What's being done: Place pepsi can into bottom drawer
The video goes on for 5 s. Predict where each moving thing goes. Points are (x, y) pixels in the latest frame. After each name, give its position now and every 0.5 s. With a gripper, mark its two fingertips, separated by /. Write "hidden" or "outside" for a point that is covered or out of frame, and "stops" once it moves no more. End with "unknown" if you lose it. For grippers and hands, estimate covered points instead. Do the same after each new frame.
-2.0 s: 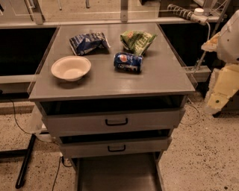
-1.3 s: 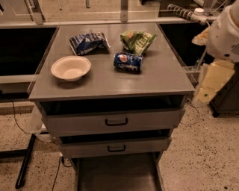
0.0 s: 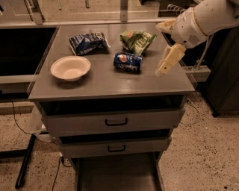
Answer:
blue pepsi can: (128, 62) (128, 62) (128, 62) (128, 62) (128, 63) (127, 63) (127, 64) (128, 64) (129, 64) (135, 64) (143, 69)
yellow-fingered robot gripper: (158, 75)/(156, 26) (153, 75)/(152, 29) (139, 77)/(137, 37) (135, 77)/(135, 42) (133, 75)/(134, 46) (131, 72)/(132, 50) (129, 69)/(130, 54) (129, 69)/(130, 54) (131, 69)/(132, 54) (137, 69)/(137, 53) (145, 75)/(145, 57)

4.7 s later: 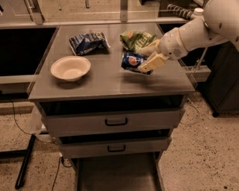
blue pepsi can: (137, 64) (146, 71) (155, 86) (161, 102) (163, 113) (157, 122) (149, 142) (143, 158) (140, 164) (138, 165) (136, 163)
yellow-fingered robot gripper: (139, 69)/(139, 53) (147, 77)/(148, 59) (155, 94)/(157, 73) (160, 111)/(162, 90) (162, 123)/(164, 102) (156, 131)/(159, 111) (148, 151)/(151, 133) (142, 167)/(146, 150) (139, 172)/(142, 157) (137, 172)/(140, 158) (134, 170)/(137, 156)

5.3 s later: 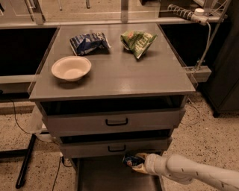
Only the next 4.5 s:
blue pepsi can: (134, 161) (134, 166) (134, 169) (134, 169) (133, 173) (132, 176) (130, 176) (130, 176) stops
yellow-fingered robot gripper: (133, 168)/(136, 155) (133, 173)/(135, 160) (134, 175)/(136, 163) (133, 176)/(136, 163) (133, 179)/(134, 167) (132, 183)/(133, 170) (130, 183)/(131, 171) (130, 183)/(132, 170) (130, 183)/(132, 168) (130, 182)/(133, 167)

